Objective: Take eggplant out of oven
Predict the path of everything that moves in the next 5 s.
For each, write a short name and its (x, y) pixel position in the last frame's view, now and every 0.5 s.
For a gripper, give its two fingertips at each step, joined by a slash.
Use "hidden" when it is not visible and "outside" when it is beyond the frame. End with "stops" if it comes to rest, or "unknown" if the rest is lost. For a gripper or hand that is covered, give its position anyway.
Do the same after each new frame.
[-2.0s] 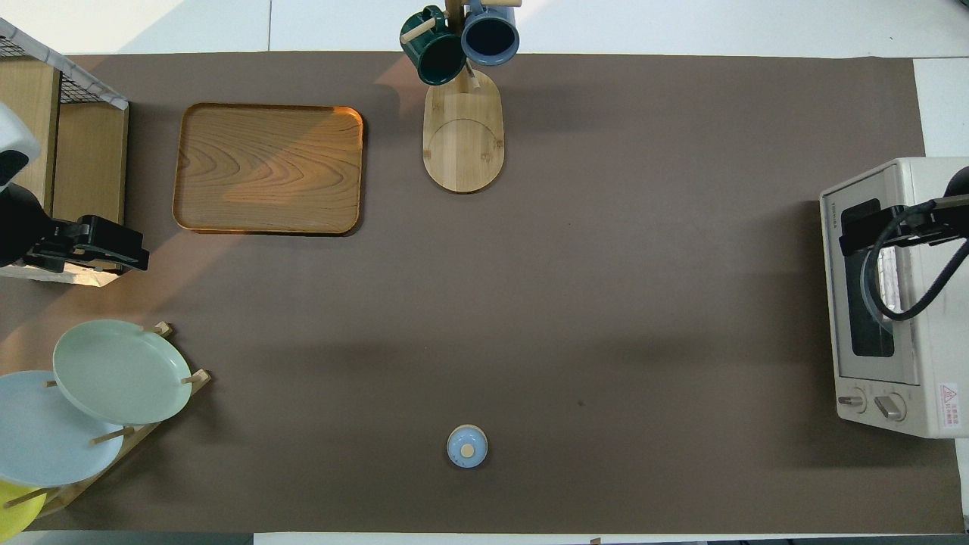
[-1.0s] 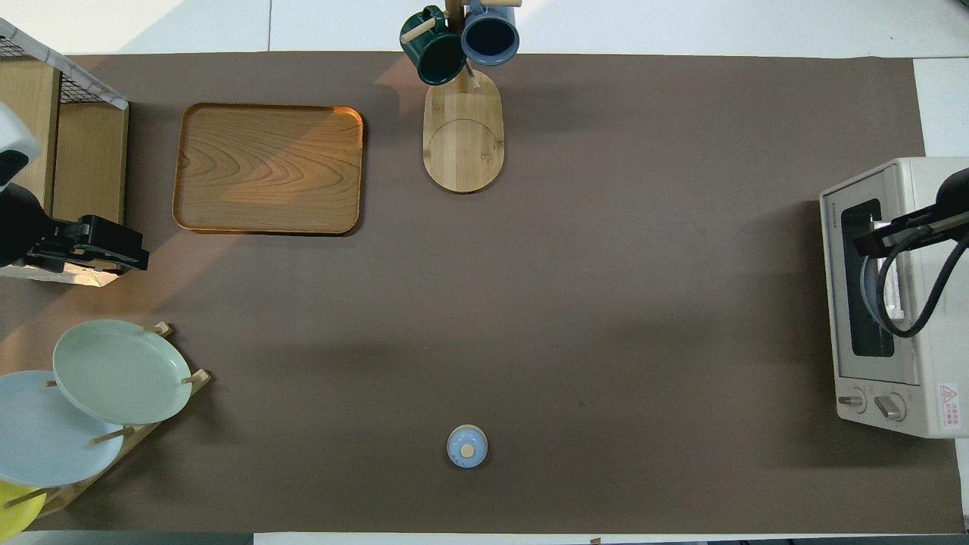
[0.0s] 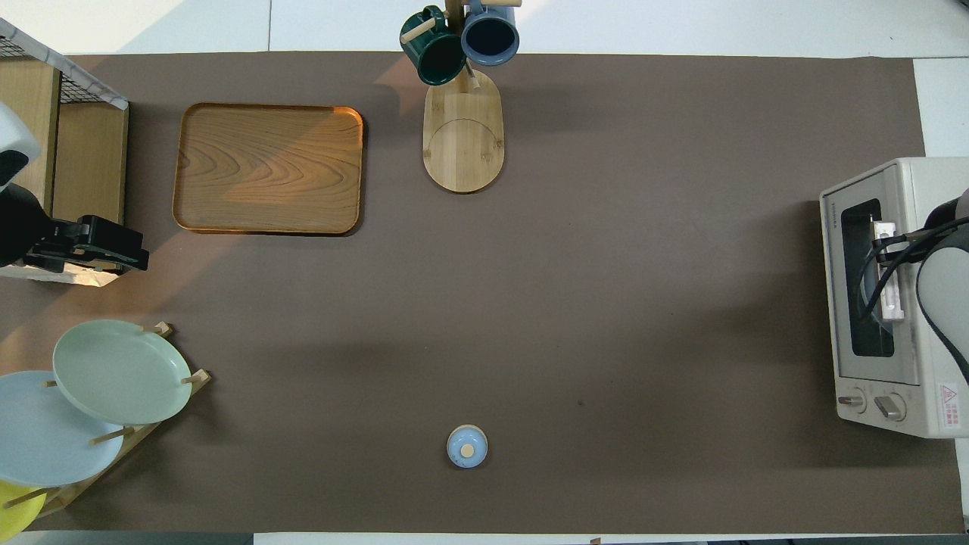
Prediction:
toaster oven door: (869, 276) (861, 276) (836, 278) (798, 282) (784, 285) stops
light blue plate: hidden hidden hidden hidden hidden (877, 291) hidden (850, 279) (812, 275) (665, 287) (510, 297)
robot's left gripper: (138, 259)/(58, 262) (138, 259)/(58, 262) (138, 259)/(58, 262) (138, 259)/(58, 262) (138, 259)/(58, 262) (138, 259)/(58, 262) (141, 260)/(61, 263) (139, 261)/(59, 263) (138, 261)/(58, 264) (135, 259)/(55, 263) (106, 243)/(26, 251)
robot's right gripper: (889, 257)/(888, 257) (861, 259)/(861, 259) (780, 259)/(779, 259) (730, 264)/(729, 264) (708, 265)/(708, 265) (770, 267)/(743, 270) (818, 292)/(773, 296) (820, 296)/(791, 301) (773, 301)/(770, 302) (597, 330)/(596, 331) (448, 332)/(447, 333)

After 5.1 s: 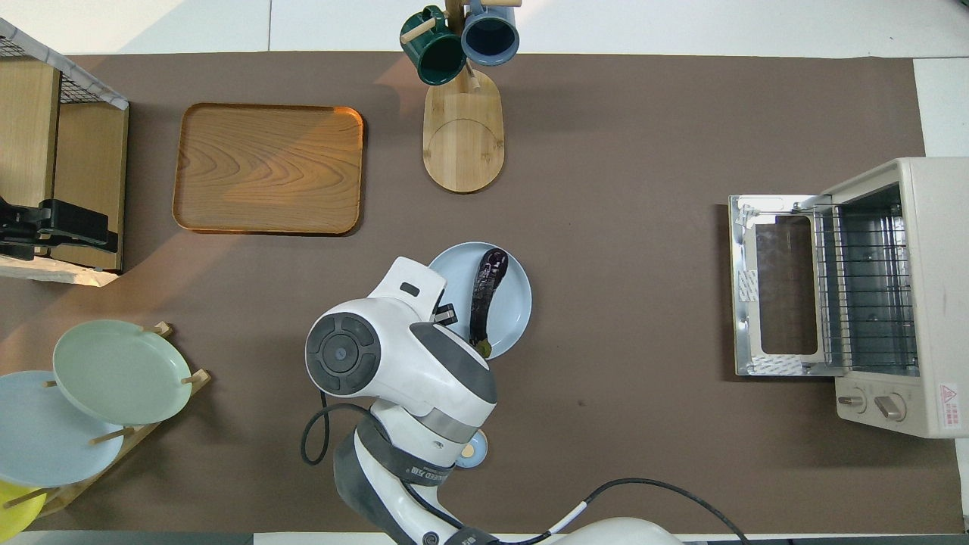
toaster oven door: (784, 285) (784, 285) (784, 285) (784, 285) (784, 285) (785, 285) (793, 283) (837, 279) (869, 276) stops
light blue plate: (475, 300) (464, 294) (453, 298) stops
dark purple eggplant: (486, 301) (465, 294) (438, 295) (438, 295) (438, 295) (438, 295) (438, 295) (436, 294) (425, 285) (386, 252) (340, 215)
robot's left gripper: (106, 242)/(26, 250) (111, 234)/(35, 242) (128, 230)/(54, 237) (267, 232)/(202, 228) (415, 267)/(358, 258) (458, 279)/(406, 272) (458, 278)/(409, 273) (461, 283)/(418, 277) (450, 281)/(431, 278) (372, 211)/(350, 213) (271, 163)/(251, 167)
robot's right gripper: (429, 324)/(427, 325) (407, 313)/(402, 314) (452, 287)/(434, 292) (637, 276)/(636, 276) (691, 292)/(690, 292) (726, 288)/(726, 289) (740, 286)/(739, 286) (837, 277)/(837, 278) (909, 276)/(897, 280) (898, 260)/(867, 268) (933, 247)/(855, 265)

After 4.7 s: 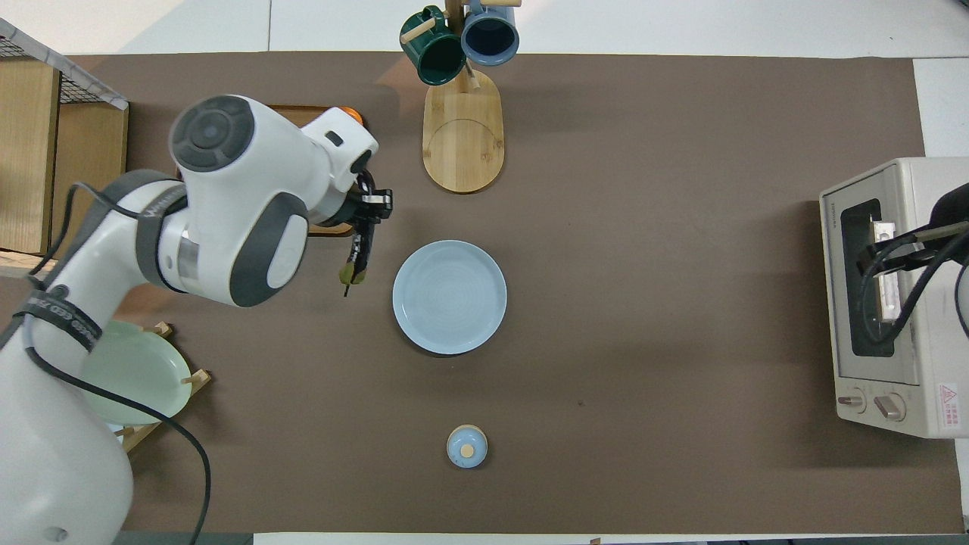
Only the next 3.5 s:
dark purple eggplant: (360, 230) (325, 204) (290, 178) (270, 163) stops
robot's left gripper: (317, 188)/(296, 191) (271, 147)/(251, 152) (273, 143)/(254, 148) (277, 130)/(227, 141) (220, 127)/(161, 141) (159, 184)/(85, 197) (146, 256)/(66, 269) (152, 262)/(73, 274)
robot's right gripper: (916, 255)/(860, 269) (931, 243)/(853, 260) (940, 250)/(859, 262) stops

